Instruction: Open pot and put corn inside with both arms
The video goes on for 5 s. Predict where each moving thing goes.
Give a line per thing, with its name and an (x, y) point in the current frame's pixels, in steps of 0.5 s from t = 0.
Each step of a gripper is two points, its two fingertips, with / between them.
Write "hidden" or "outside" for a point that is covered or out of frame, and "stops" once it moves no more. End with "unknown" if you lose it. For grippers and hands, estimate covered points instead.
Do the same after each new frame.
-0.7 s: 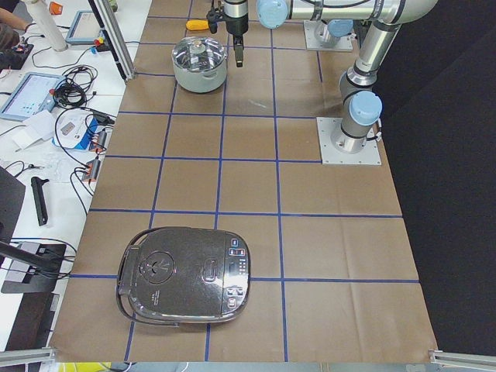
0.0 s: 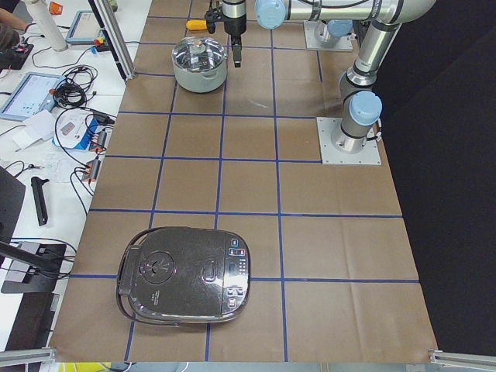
glass pot lid: (199, 53) (199, 53) (199, 53) (199, 53) (199, 53) (199, 53) (193, 58) (185, 66) (186, 97) (190, 117) (193, 125)
right gripper: (237, 67)/(237, 60) (216, 56)/(216, 49) (204, 50)/(204, 44) (202, 50)/(202, 44) (200, 50)/(200, 44) (199, 50)/(199, 45) (192, 54)/(192, 49) (182, 61)/(183, 56) (183, 94)/(184, 88) (187, 111)/(188, 104) (189, 114)/(190, 107)
left gripper: outside outside outside outside (195, 22)/(195, 18) (195, 15)/(195, 11) (195, 13)/(195, 8) (194, 14)/(194, 9) (195, 29)/(195, 25) (197, 44)/(197, 40) (198, 55)/(198, 50)

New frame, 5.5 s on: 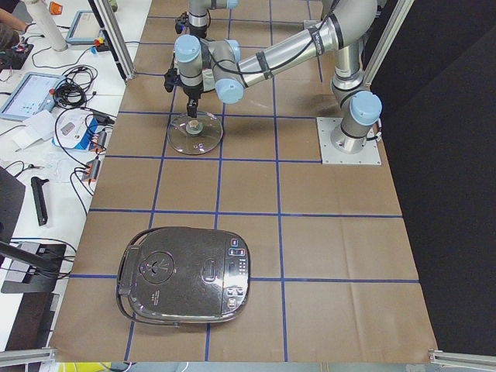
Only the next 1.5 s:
right gripper: (191, 118)/(193, 110) (209, 84)/(210, 77) (218, 74)/(219, 67) (223, 71)/(224, 64)
left gripper: (199, 64)/(199, 60) (201, 62)/(201, 56) (207, 56)/(207, 50) (212, 51)/(212, 45)

